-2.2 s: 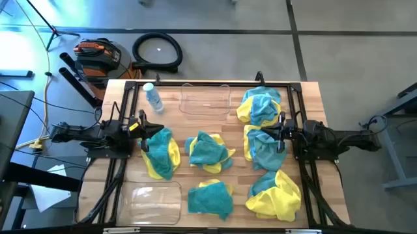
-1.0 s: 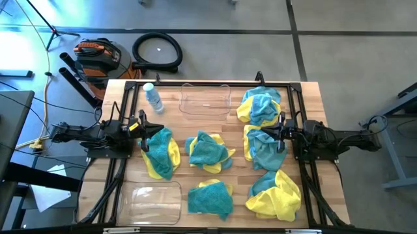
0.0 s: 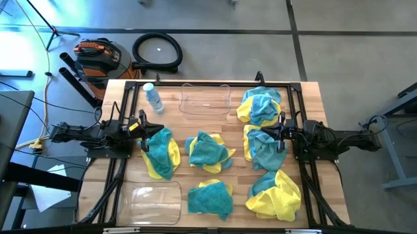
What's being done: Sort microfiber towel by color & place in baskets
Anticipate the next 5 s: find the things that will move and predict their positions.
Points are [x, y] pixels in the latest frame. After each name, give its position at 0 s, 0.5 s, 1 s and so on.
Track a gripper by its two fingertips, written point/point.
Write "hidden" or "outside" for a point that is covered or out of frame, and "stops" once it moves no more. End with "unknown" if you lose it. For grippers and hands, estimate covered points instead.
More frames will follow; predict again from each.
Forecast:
light blue towel: [263, 109] [263, 109] [263, 109] [263, 109] [263, 109] [263, 109] [263, 110] [250, 104] [234, 95] [219, 87] [212, 91]
robot's right gripper: [261, 129]/[261, 129] [261, 129]/[261, 129] [263, 123]/[263, 123] [277, 92]/[277, 92] [270, 90]/[275, 87] [265, 98]/[273, 96] [260, 108]/[268, 107] [267, 104]/[268, 104] [262, 81]/[263, 81] [227, 77]/[228, 77] [210, 91]/[210, 91]

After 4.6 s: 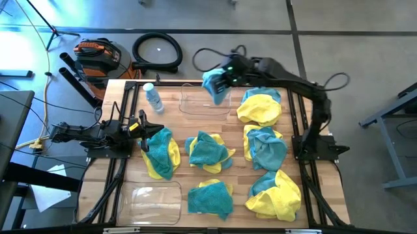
light blue towel: [216, 85] [211, 92] [207, 99] [204, 104] stops
robot's left gripper: [164, 126]/[164, 126] [164, 127]/[164, 127] [164, 127]/[164, 127] [164, 127]/[164, 127] [164, 127]/[164, 127] [164, 127]/[164, 127] [164, 127]/[164, 127] [164, 126]/[164, 126] [163, 124]/[163, 124] [167, 126]/[167, 126] [168, 143]/[168, 143]
robot's right gripper: [221, 80]/[221, 80] [210, 93]/[210, 93] [208, 105]/[209, 104] [205, 107]/[208, 105] [203, 103]/[208, 100] [209, 98]/[214, 93] [223, 112]/[228, 108] [246, 122]/[249, 117] [248, 124]/[252, 120] stops

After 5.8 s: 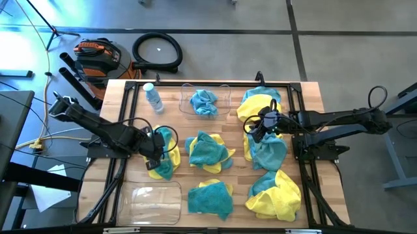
teal towel: [159, 152] [159, 151] [162, 146] [176, 129] [191, 120] [205, 111] [217, 103] stops
robot's left gripper: [157, 148]/[158, 152] [154, 151]/[155, 156] [153, 144]/[153, 144] [173, 117]/[173, 117] [202, 92]/[202, 92] [217, 103]/[217, 103] [218, 105]/[218, 105] [217, 101]/[218, 105] [211, 101]/[212, 105] [195, 125]/[196, 130] [169, 132]/[170, 137]
robot's right gripper: [249, 127]/[253, 123] [250, 126]/[254, 122] [250, 126]/[254, 122] [249, 126]/[254, 122] [249, 126]/[253, 122] [249, 126]/[253, 122] [249, 126]/[253, 122] [249, 124]/[254, 120] [249, 124]/[254, 120] [248, 127]/[252, 123] [250, 149]/[253, 145]

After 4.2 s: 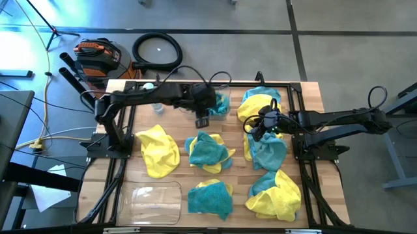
yellow towel: [276, 198] [276, 198] [276, 198] [275, 197] [274, 197] [268, 191] [242, 174] [218, 152] [203, 147] [198, 148] [195, 141]
robot's left gripper: [207, 108]/[208, 113] [183, 130]/[184, 135] [166, 132]/[167, 137] [165, 134]/[167, 139] [166, 134]/[168, 138] [166, 134]/[168, 138] [166, 134]/[167, 139] [174, 134]/[175, 139] [188, 136]/[188, 146] [197, 133]/[198, 143] [193, 139]/[193, 139]
robot's right gripper: [249, 124]/[254, 120] [246, 133]/[250, 129] [258, 161]/[262, 156] [275, 196]/[280, 191] [277, 202]/[281, 198] [274, 190]/[275, 190] [251, 169]/[251, 169] [224, 143]/[224, 143] [206, 143]/[206, 143] [197, 144]/[197, 144] [205, 143]/[206, 139]

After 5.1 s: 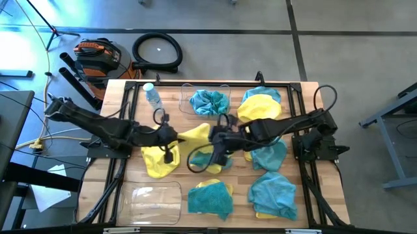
yellow towel: [194, 139] [168, 172] [147, 199] [150, 197] [150, 195] [150, 195] [150, 194] [150, 194] [150, 197] stops
robot's left gripper: [187, 138]/[187, 138] [161, 167]/[161, 167] [143, 199]/[143, 199] [149, 198]/[149, 198] [155, 208]/[155, 208] [155, 211]/[155, 211] [155, 204]/[156, 209] [152, 199]/[154, 207] [147, 181]/[148, 188] [148, 180]/[150, 186] [147, 182]/[147, 182]
robot's right gripper: [213, 142]/[214, 136] [239, 147]/[242, 142] [238, 156]/[241, 152] [235, 156]/[239, 152] [230, 158]/[233, 154] [231, 163]/[233, 158] stops

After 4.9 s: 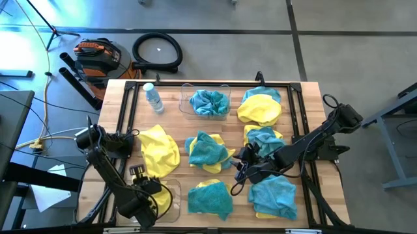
teal towel: [208, 150] [208, 150] [208, 150] [208, 150] [208, 150] [208, 150] [208, 150] [207, 150] [205, 140] [201, 127] [198, 115]
robot's left gripper: [147, 180]/[147, 181] [156, 198]/[156, 198] [159, 203]/[159, 203] [159, 199]/[160, 202] [161, 180]/[162, 185] [162, 157]/[163, 162] [168, 150]/[169, 154] [172, 146]/[172, 150] stops
robot's right gripper: [230, 162]/[233, 157] [230, 162]/[233, 157] [230, 162]/[233, 157] [230, 162]/[233, 157] [230, 160]/[232, 155] [224, 148]/[227, 144] [210, 149]/[212, 144] [207, 152]/[209, 147] [207, 155]/[209, 150] [206, 148]/[206, 147] [205, 118]/[205, 118]

